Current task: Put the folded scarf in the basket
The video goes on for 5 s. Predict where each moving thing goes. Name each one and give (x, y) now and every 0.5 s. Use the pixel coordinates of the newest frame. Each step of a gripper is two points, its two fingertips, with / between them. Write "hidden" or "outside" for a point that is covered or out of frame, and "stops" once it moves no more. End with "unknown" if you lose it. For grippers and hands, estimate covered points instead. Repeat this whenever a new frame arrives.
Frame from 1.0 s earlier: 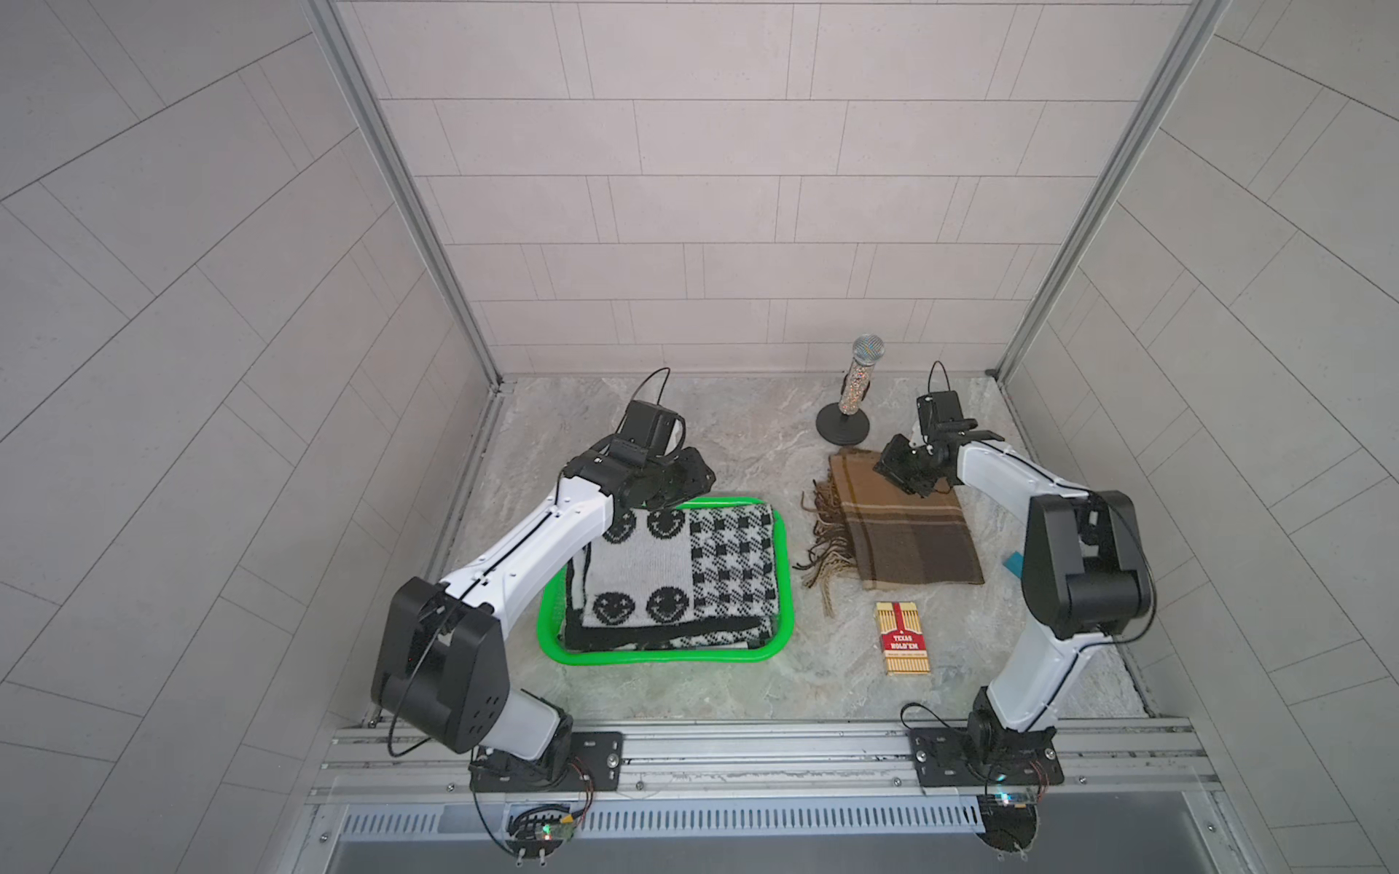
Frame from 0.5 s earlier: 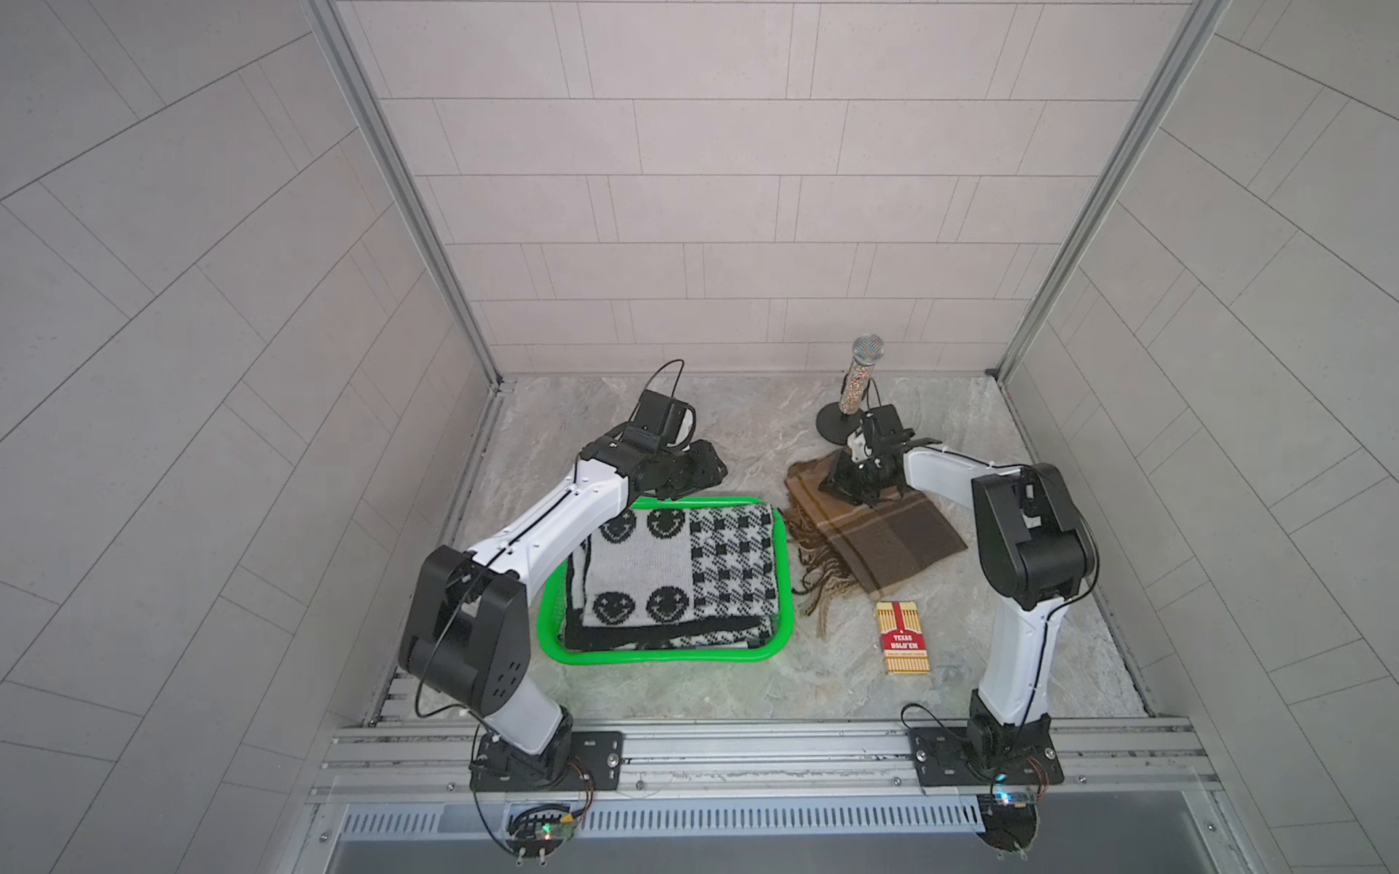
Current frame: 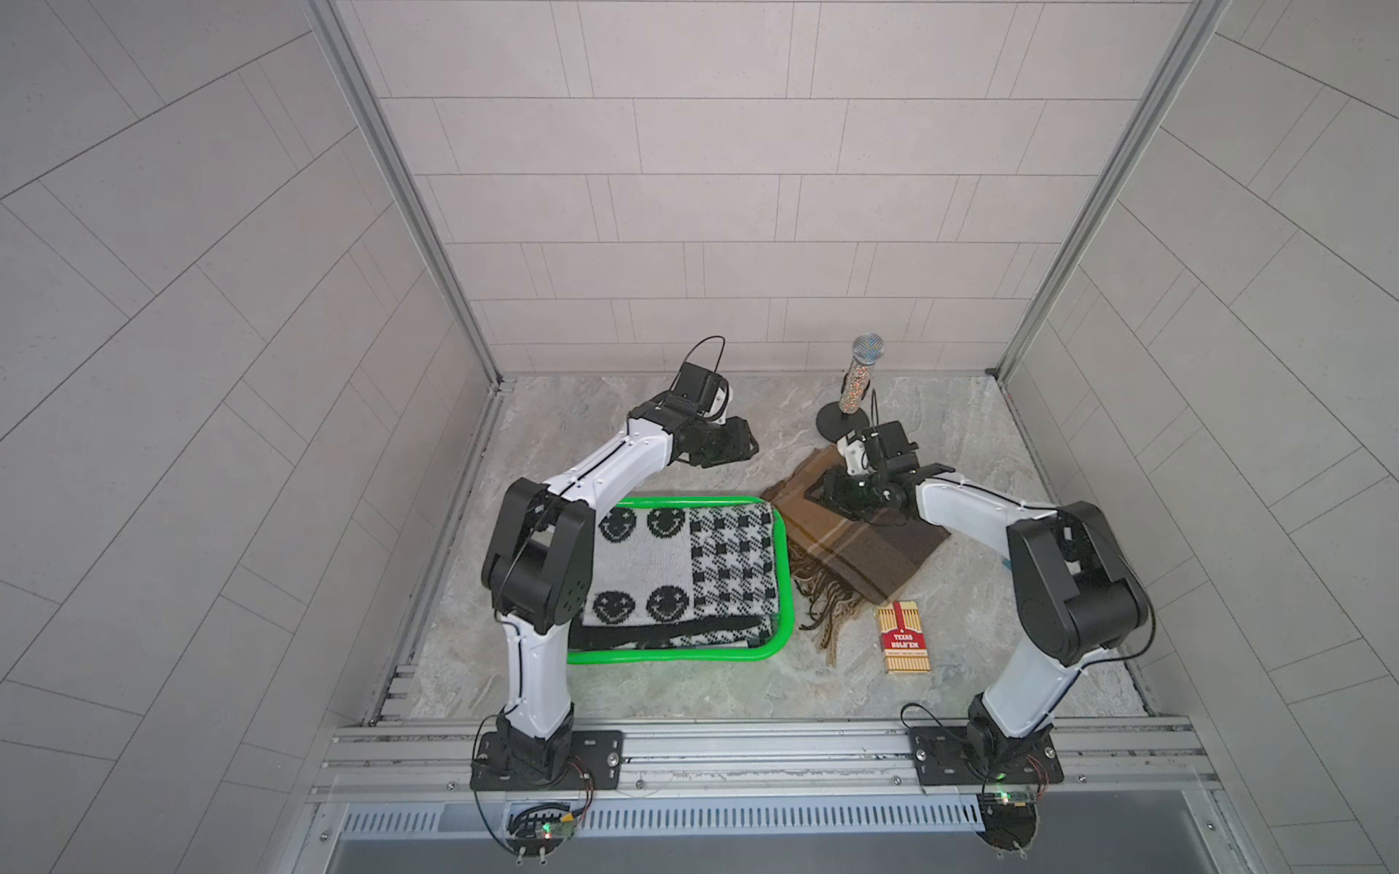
brown plaid fringed scarf: (850, 531) (850, 531) (850, 531) (856, 533) (850, 530) (848, 521) (854, 484) (801, 446) (735, 408) (682, 447) (678, 504)
left gripper: (750, 459)/(759, 446) (798, 465)/(807, 454) (804, 494)/(818, 485) (808, 501)/(819, 491) (809, 498)/(820, 489) (813, 490)/(824, 482) (815, 457)/(826, 448) (757, 428)/(766, 420) (687, 401)/(692, 392) (638, 433)/(642, 424) (626, 495)/(630, 486)
right gripper: (807, 489)/(820, 503) (907, 516)/(914, 531) (916, 531)/(925, 548) (909, 555)/(921, 578) (887, 533)/(896, 546) (886, 529)/(892, 540) (891, 491)/(898, 502) (837, 443)/(844, 453) (772, 391)/(778, 401) (723, 435)/(728, 446) (720, 488)/(724, 499)

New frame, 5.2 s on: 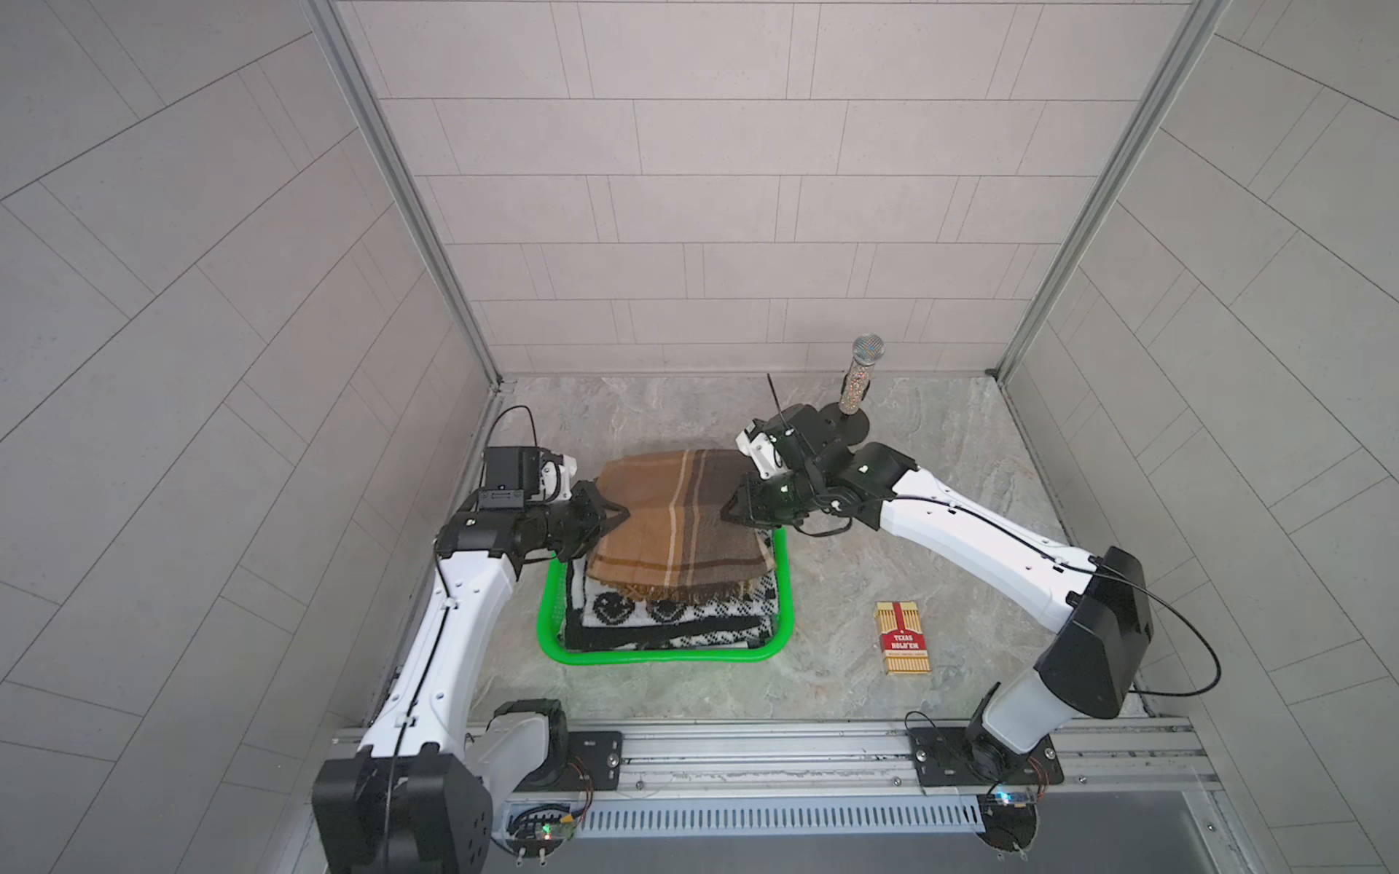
brown plaid fringed scarf: (680, 527) (673, 552) (669, 570) (672, 570) (689, 570) (721, 570) stops
green plastic basket: (667, 579) (667, 579) (667, 579) (667, 579) (683, 580) (715, 581) stops
black and white patterned scarf: (671, 577) (671, 577) (671, 577) (671, 577) (686, 578) (714, 579) stops
left gripper: (623, 520)/(627, 511) (618, 549)/(622, 540) (615, 574)/(619, 565) (595, 586)/(600, 575) (592, 580)/(596, 565) (596, 551)/(594, 532) (592, 519)/(582, 494) (554, 512)/(586, 486) (519, 524)/(601, 500) stops
right gripper: (721, 509)/(726, 520) (716, 538)/(723, 549) (717, 556)/(723, 567) (737, 562)/(743, 574) (759, 562)/(766, 576) (797, 547)/(804, 565) (873, 493)/(870, 521) (917, 477)/(913, 508) (913, 500)/(915, 528) stops

